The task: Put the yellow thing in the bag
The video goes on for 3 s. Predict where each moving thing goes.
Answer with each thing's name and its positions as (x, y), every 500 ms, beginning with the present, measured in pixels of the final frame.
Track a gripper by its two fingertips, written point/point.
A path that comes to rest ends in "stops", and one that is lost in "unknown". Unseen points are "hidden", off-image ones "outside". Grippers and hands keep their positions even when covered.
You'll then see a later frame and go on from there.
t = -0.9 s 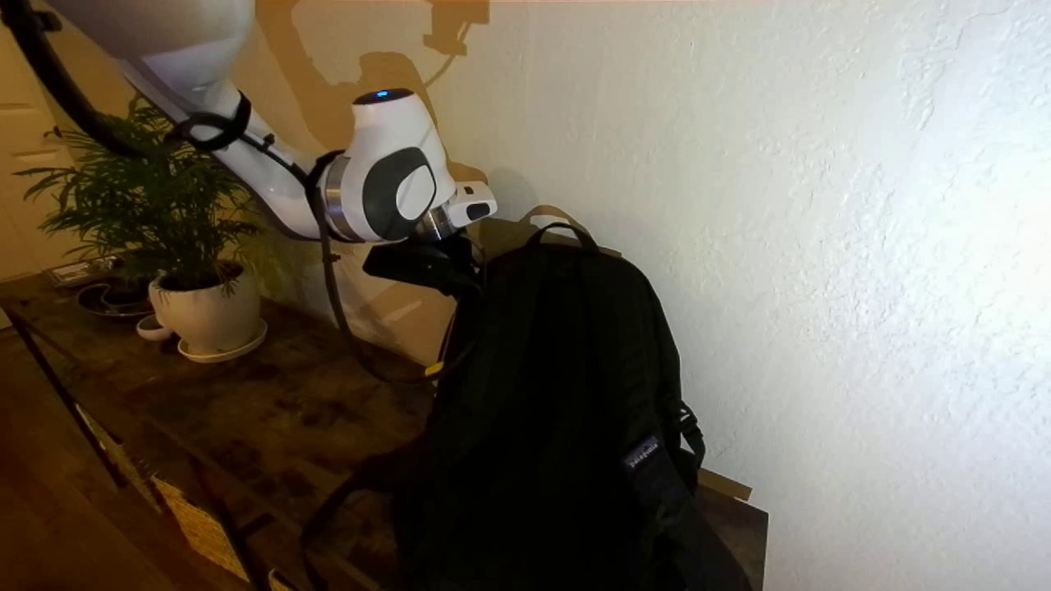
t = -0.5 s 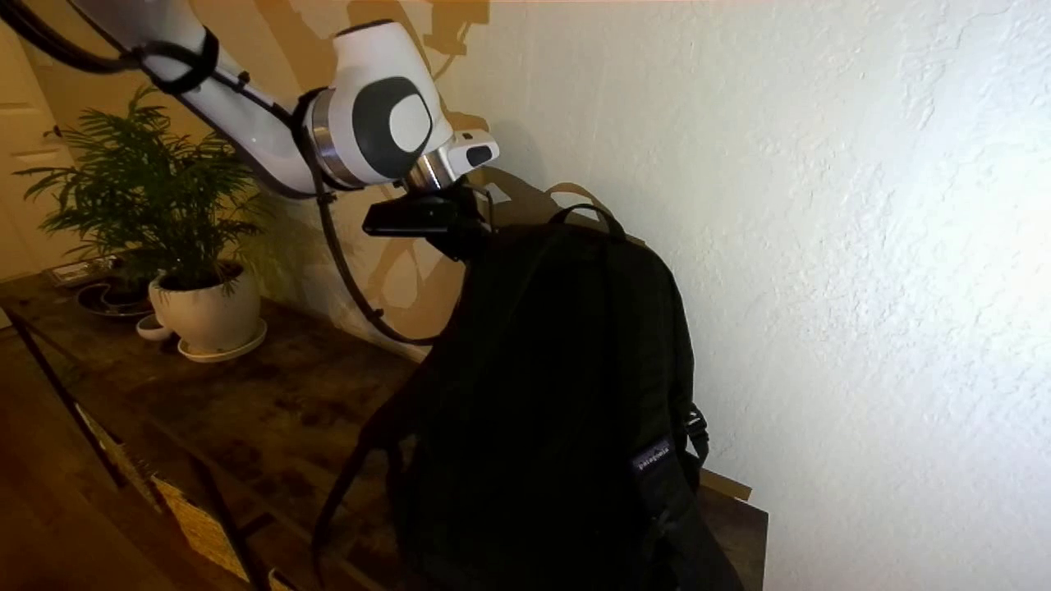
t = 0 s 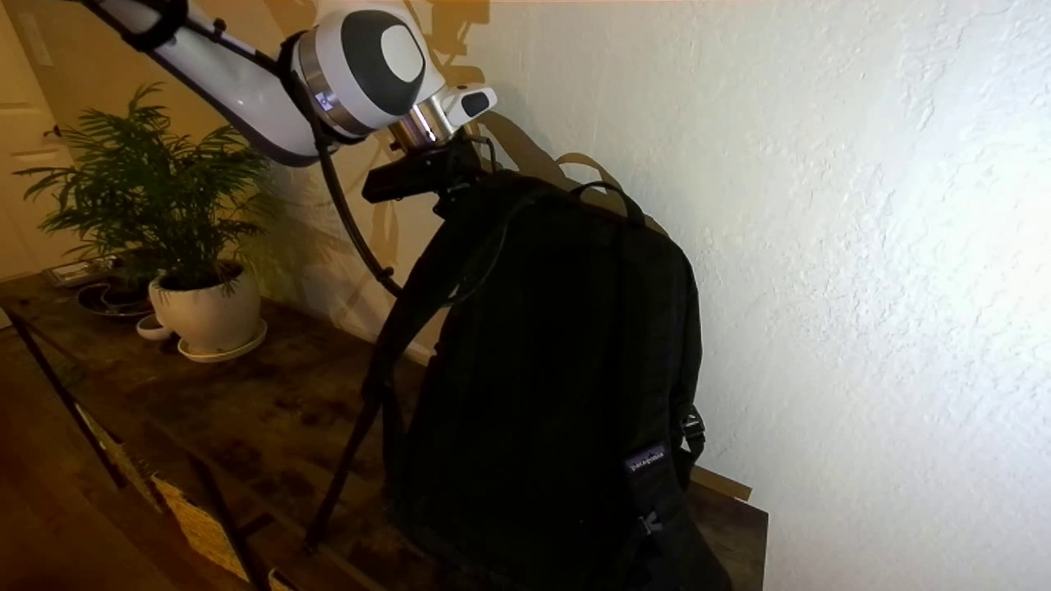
black backpack: (550, 399) (544, 416) (538, 420) (533, 423) (529, 427) (532, 433) (535, 435)
gripper: (500, 247)/(499, 247) (483, 277)/(481, 277) (464, 296)/(460, 296) (444, 299)/(417, 300) (426, 291)/(379, 287) (384, 277)/(336, 269) (343, 274)/(295, 261)

